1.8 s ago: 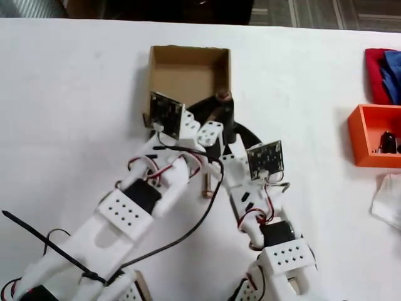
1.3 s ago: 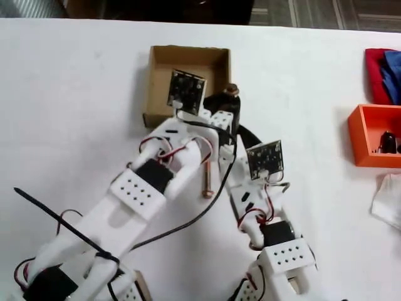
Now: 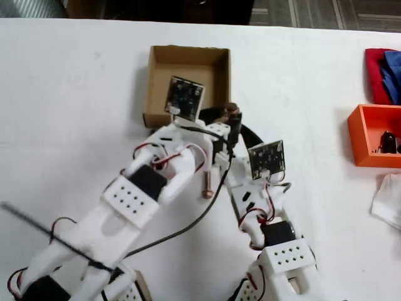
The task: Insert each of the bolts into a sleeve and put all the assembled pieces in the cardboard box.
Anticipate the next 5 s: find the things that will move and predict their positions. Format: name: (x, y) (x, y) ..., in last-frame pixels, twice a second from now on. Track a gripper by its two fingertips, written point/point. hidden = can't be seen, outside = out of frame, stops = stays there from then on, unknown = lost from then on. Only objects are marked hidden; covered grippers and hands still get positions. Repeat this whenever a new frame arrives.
copper bolt: (231, 113) (232, 124) (238, 119) (230, 90) (209, 76) (207, 90) (208, 92) (208, 94) (209, 96) hidden hidden
black sleeve: hidden (232, 129) (237, 122) hidden hidden hidden hidden hidden hidden hidden hidden
left gripper: (224, 108)/(239, 114) (210, 98)/(230, 105) (69, 139)/(83, 139) (78, 167)/(91, 168) (87, 176)/(100, 179) stops
right gripper: (227, 127)/(239, 124) (226, 128)/(239, 125) (230, 122)/(245, 119) (224, 87)/(237, 85) (203, 73)/(215, 71) (202, 87)/(214, 86) (202, 89)/(214, 88) (203, 91)/(215, 90) (202, 91)/(214, 89) (199, 88)/(214, 86) (200, 87)/(218, 84)

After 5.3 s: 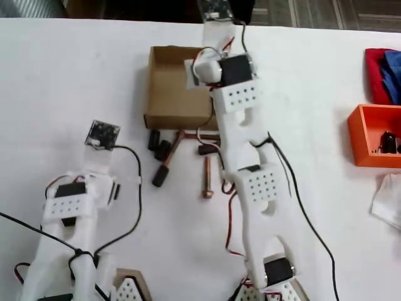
black sleeve: (160, 176) (160, 176) (160, 176) (160, 176) (160, 176) (162, 169) (260, 144) (337, 146) hidden hidden hidden
left gripper: (88, 176)/(101, 179) (52, 181)/(68, 178) (37, 191)/(52, 183) (34, 193)/(50, 185) (34, 193)/(50, 185) (36, 193)/(52, 185) (79, 157)/(100, 159) (150, 142)/(166, 150) (195, 155)/(212, 160) (197, 161)/(215, 167) (201, 177)/(217, 183)
right gripper: (202, 75)/(221, 71) (185, 97)/(203, 90) (164, 139)/(180, 133) (149, 167)/(167, 162) (154, 174)/(167, 176) (156, 167)/(169, 169) (253, 144)/(266, 148) (329, 147)/(342, 153) (328, 154)/(338, 162) stops

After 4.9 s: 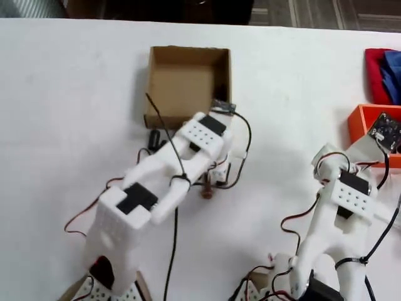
copper bolt: (207, 178) (202, 179) hidden (159, 198) (159, 209) (159, 211) (159, 211) (159, 205) (160, 199) (164, 189) (165, 186)
left gripper: (202, 177)/(220, 183) (199, 176)/(207, 181) (186, 164)/(192, 171) (157, 186)/(158, 194) (154, 188)/(152, 200) (151, 181)/(162, 189) (143, 202)/(158, 211) (145, 200)/(158, 208) (146, 199)/(158, 205) (148, 183)/(165, 188) (147, 184)/(173, 187)

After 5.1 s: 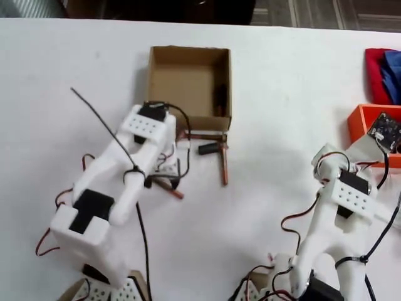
copper bolt: (165, 186) (157, 184) (153, 187) (151, 185) (144, 178) (124, 164) (122, 164) (123, 165) (123, 165) (123, 165) hidden
left gripper: (147, 186)/(174, 188) (146, 181)/(163, 185) (131, 187)/(161, 184) (130, 181)/(156, 179) (135, 166)/(148, 166) (121, 152)/(132, 155) (117, 155)/(132, 160) (117, 157)/(133, 163) (118, 156)/(133, 162) (120, 157)/(129, 161) (125, 135)/(134, 139)

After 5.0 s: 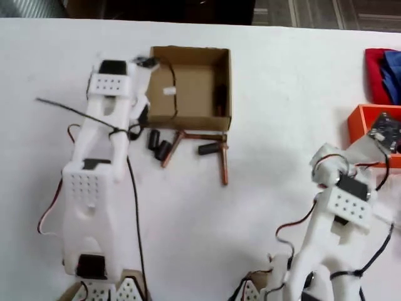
copper bolt: hidden (111, 131) (103, 130) (100, 123) (116, 94) (169, 84) (204, 88) (214, 100) (220, 111) (219, 125) (221, 134)
black sleeve: hidden (308, 135) (283, 131) (260, 128) (239, 129) (227, 133) (225, 137) (224, 139) (224, 140) hidden hidden
left gripper: (125, 135)/(134, 139) (107, 125)/(118, 129) (98, 128)/(111, 127) (94, 123)/(109, 120) (111, 95)/(127, 91) (162, 85)/(180, 84) (197, 88)/(214, 91) (206, 98)/(221, 102) (212, 110)/(227, 115) (212, 125)/(226, 130) (211, 132)/(229, 141)
right gripper: (326, 152)/(338, 160) (299, 134)/(314, 140) (274, 130)/(290, 134) (251, 128)/(266, 128) (230, 130)/(246, 128) (220, 133)/(235, 129) (218, 136)/(232, 131) (217, 137)/(231, 133) stops

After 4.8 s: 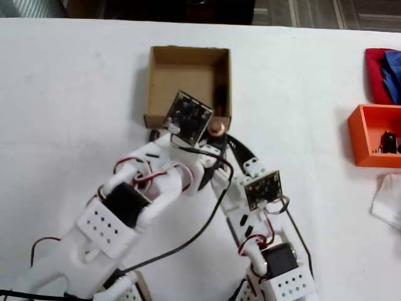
copper bolt: (217, 131) (226, 137) (225, 138) (225, 143) (235, 130) (222, 92) (215, 82) (216, 84) (214, 88) (213, 93) (209, 95)
black sleeve: hidden hidden (224, 142) (224, 145) (234, 132) (222, 97) (214, 82) hidden hidden hidden hidden
left gripper: (209, 130)/(224, 135) (214, 134)/(237, 149) (183, 95)/(204, 105) (92, 125)/(115, 123) (75, 163)/(94, 166) (79, 184)/(97, 188) (80, 192)/(98, 195) stops
right gripper: (214, 140)/(227, 135) (219, 138)/(234, 133) (216, 138)/(233, 134) (217, 143)/(234, 139) (225, 129)/(244, 124) (213, 93)/(232, 90) (207, 81)/(223, 78) (210, 80)/(223, 79) (208, 84)/(220, 83) (206, 88)/(219, 88) (203, 90)/(216, 89)

